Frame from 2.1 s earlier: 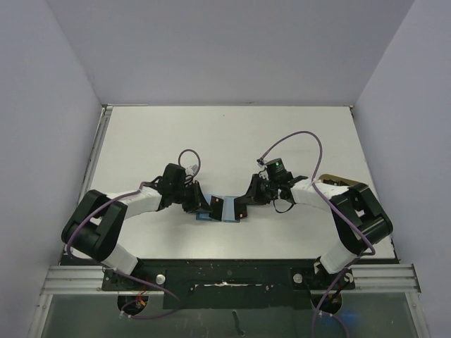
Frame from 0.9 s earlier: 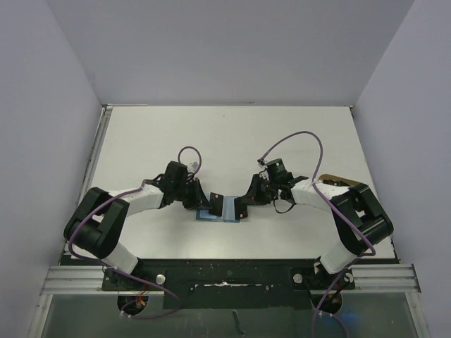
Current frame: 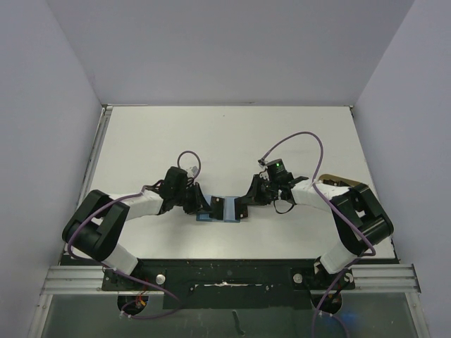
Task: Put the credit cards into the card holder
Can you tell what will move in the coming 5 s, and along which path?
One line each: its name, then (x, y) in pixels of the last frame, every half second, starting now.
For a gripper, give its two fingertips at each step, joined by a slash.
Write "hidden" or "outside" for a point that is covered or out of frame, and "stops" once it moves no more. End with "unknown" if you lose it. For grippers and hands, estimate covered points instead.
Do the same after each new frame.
black credit card: (217, 208) (217, 208) (217, 206) (218, 206) (219, 207) (221, 207) (225, 206) (227, 206) stops
black credit card: (241, 208) (241, 208) (241, 208) (241, 208) (247, 208) (249, 209) (247, 209) (247, 208) (250, 206) (244, 202) (231, 202)
left gripper: (213, 212)/(212, 209) (213, 212)/(212, 209) (212, 210)/(212, 207) (213, 210)/(213, 207) (216, 210)/(215, 208) (220, 211)/(218, 207) (225, 213)/(223, 209) (228, 214)/(227, 210) (227, 211)/(226, 207) (211, 198)/(211, 195) (200, 206)/(202, 204)
right gripper: (243, 199)/(245, 203) (243, 199)/(245, 203) (243, 199)/(245, 203) (243, 199)/(245, 203) (248, 200)/(250, 204) (249, 201)/(251, 205) (248, 201)/(250, 204) (247, 200)/(249, 204) (251, 198)/(253, 201) (245, 193)/(247, 197) (232, 192)/(234, 195)

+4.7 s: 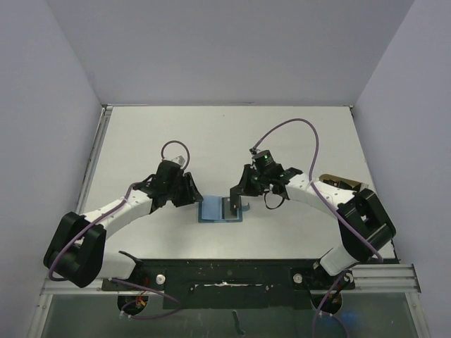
black credit card: (234, 201) (227, 203) (225, 205) (228, 205) (231, 205) (232, 207) (230, 208) (229, 208) stops
left gripper: (202, 201)/(203, 199) (199, 211)/(201, 208) (198, 216)/(200, 214) (200, 219)/(202, 217) (204, 224)/(206, 222) (203, 219)/(206, 217) stops
right gripper: (235, 190)/(237, 194) (229, 193)/(231, 196) (227, 195)/(229, 198) (229, 196)/(231, 199) (232, 197)/(234, 200) (233, 198)/(235, 201) (232, 199)/(235, 202) (231, 199)/(234, 202) (230, 198)/(232, 201) stops

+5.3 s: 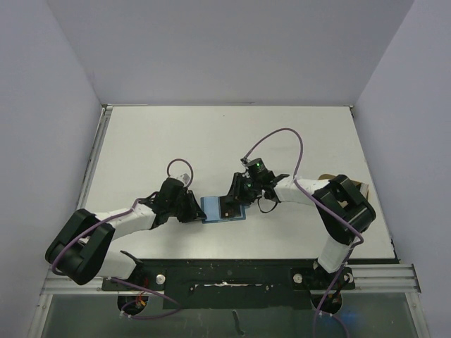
black credit card: (227, 207) (228, 207) (228, 207) (227, 207) (222, 207) (219, 208) (218, 208) (216, 209) (213, 209) stops
right gripper: (227, 199)/(234, 201) (224, 201)/(235, 204) (222, 203)/(235, 206) (220, 204)/(233, 208) (215, 207)/(227, 211) (213, 208)/(225, 212) (214, 208)/(227, 211) (212, 207)/(224, 211) (213, 208)/(223, 210) (217, 209)/(224, 210) (219, 209)/(225, 209)

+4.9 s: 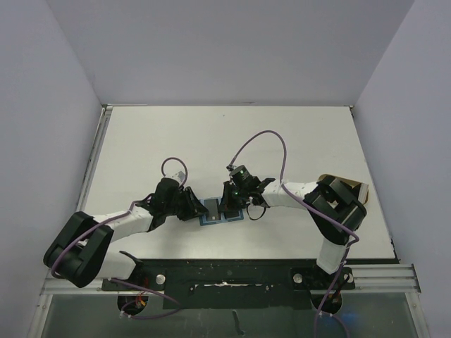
black credit card: (212, 210) (212, 209) (213, 209) (213, 208) (212, 206) (212, 206) (225, 207) stops
left gripper: (206, 213)/(209, 211) (207, 212)/(209, 210) (207, 210)/(209, 208) (206, 210)/(208, 208) (205, 208)/(207, 206) (209, 206)/(212, 202) (224, 209)/(229, 205) (219, 207)/(230, 202) (209, 205)/(224, 200) (202, 206)/(219, 201) (202, 206)/(219, 201)
right gripper: (219, 209)/(225, 209) (219, 209)/(225, 209) (219, 209)/(225, 209) (220, 209)/(225, 209) (223, 205)/(229, 205) (234, 203)/(240, 204) (256, 187)/(263, 191) (284, 176)/(292, 180) (315, 177)/(323, 181) (334, 188)/(340, 192) (337, 188)/(342, 191)

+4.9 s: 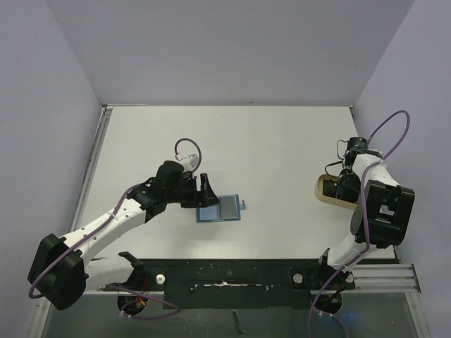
black credit card: hidden (338, 190) (338, 190) (339, 190) (339, 190) (339, 190) (339, 190) (340, 189) (342, 186) (316, 169) (270, 168)
left gripper: (202, 206)/(219, 201) (202, 206)/(219, 201) (202, 206)/(218, 201) (202, 206)/(218, 201) (202, 206)/(218, 201) (202, 206)/(218, 201) (202, 206)/(218, 201) (202, 206)/(218, 201) (202, 206)/(218, 201) (200, 207)/(210, 203) (197, 211)/(200, 209)
right gripper: (336, 189)/(342, 192) (338, 187)/(342, 189) (339, 187)/(342, 189) (339, 187)/(342, 189) (339, 187)/(342, 189) (339, 187)/(342, 189) (339, 186)/(342, 188) (340, 183)/(343, 185) (342, 177)/(346, 178) (317, 165)/(320, 167) (272, 167)/(274, 171)

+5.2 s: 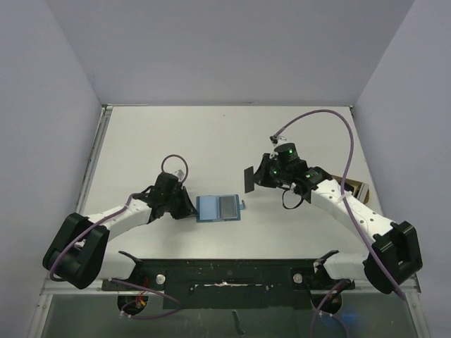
black credit card: (249, 180) (226, 196) (225, 204) (223, 206) (223, 205) (223, 205) (220, 204) (217, 206) (214, 207) stops
right gripper: (252, 177)/(254, 181) (229, 192)/(231, 196) (228, 199)/(230, 202) (228, 200)/(230, 204) (229, 199)/(231, 203) (228, 199)/(232, 202) (226, 200)/(231, 202) (221, 202)/(228, 205) (215, 208)/(223, 209) stops

